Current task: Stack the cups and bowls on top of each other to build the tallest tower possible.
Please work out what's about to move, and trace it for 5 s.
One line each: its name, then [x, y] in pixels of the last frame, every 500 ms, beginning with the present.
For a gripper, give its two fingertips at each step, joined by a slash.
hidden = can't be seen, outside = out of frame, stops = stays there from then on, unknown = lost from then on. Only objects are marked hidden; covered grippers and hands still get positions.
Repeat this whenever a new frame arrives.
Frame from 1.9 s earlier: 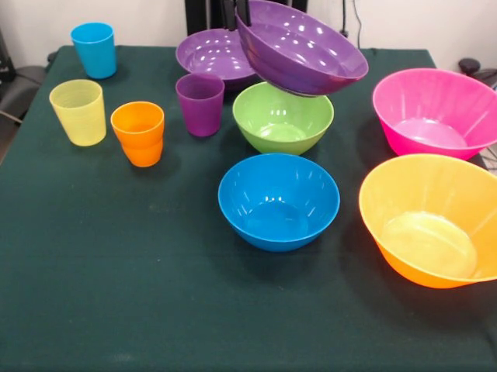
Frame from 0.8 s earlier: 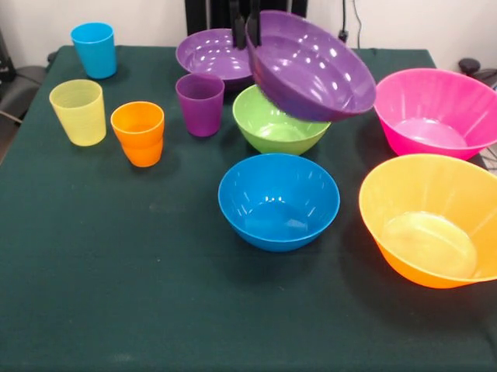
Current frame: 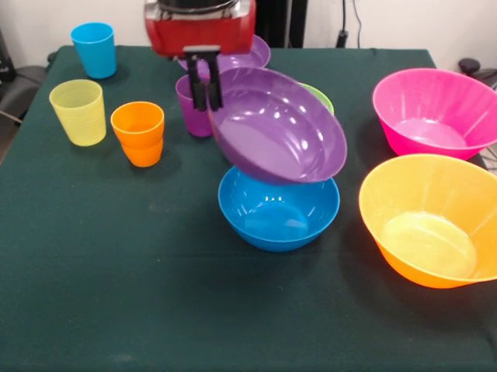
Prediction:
shallow purple bowl: [276, 126] [236, 164] [192, 205] [169, 248] [159, 268] [137, 285] [108, 295] [92, 302] [108, 317] [133, 318] [167, 281]
gripper: [212, 107]/[212, 107] [169, 143]/[169, 143] [121, 181]/[121, 181] [97, 223]/[97, 223] [89, 244]/[89, 244] [65, 261]/[65, 261] [43, 265]/[43, 265] [6, 270]/[6, 270] [26, 288]/[26, 288] [56, 296]/[56, 296] [97, 264]/[97, 264]

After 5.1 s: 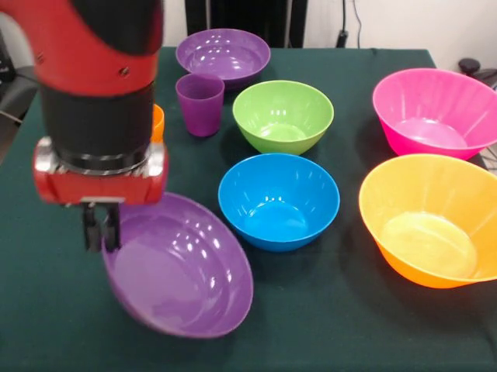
shallow purple bowl: [176, 266] [198, 236] [195, 210] [187, 183] [167, 158] [186, 147] [211, 144] [237, 141] [241, 140] [239, 157] [241, 166]
gripper: [103, 255]/[103, 255] [135, 213]/[135, 213] [133, 187]/[133, 187] [127, 171]/[127, 171] [100, 135]/[100, 135] [119, 114]/[119, 114] [151, 111]/[151, 111] [185, 107]/[185, 107] [192, 103]/[192, 103] [193, 123]/[193, 123] [197, 134]/[197, 134]

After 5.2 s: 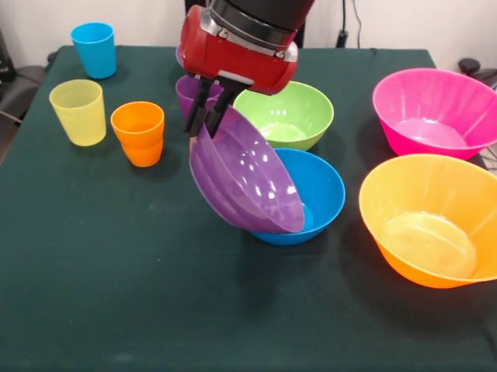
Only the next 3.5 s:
shallow purple bowl: [242, 168] [266, 166] [287, 169] [293, 174] [289, 179] [279, 185] [260, 194] [247, 199]
blue bowl: [285, 196] [285, 196] [285, 196] [285, 197] [286, 198] [288, 198] [284, 199] [276, 201]
gripper: [201, 136]/[201, 136] [228, 133]/[228, 133] [256, 139]/[256, 139] [252, 144]/[252, 144] [250, 153]/[250, 153] [236, 159]/[236, 159] [205, 181]/[205, 181] [189, 178]/[189, 178]

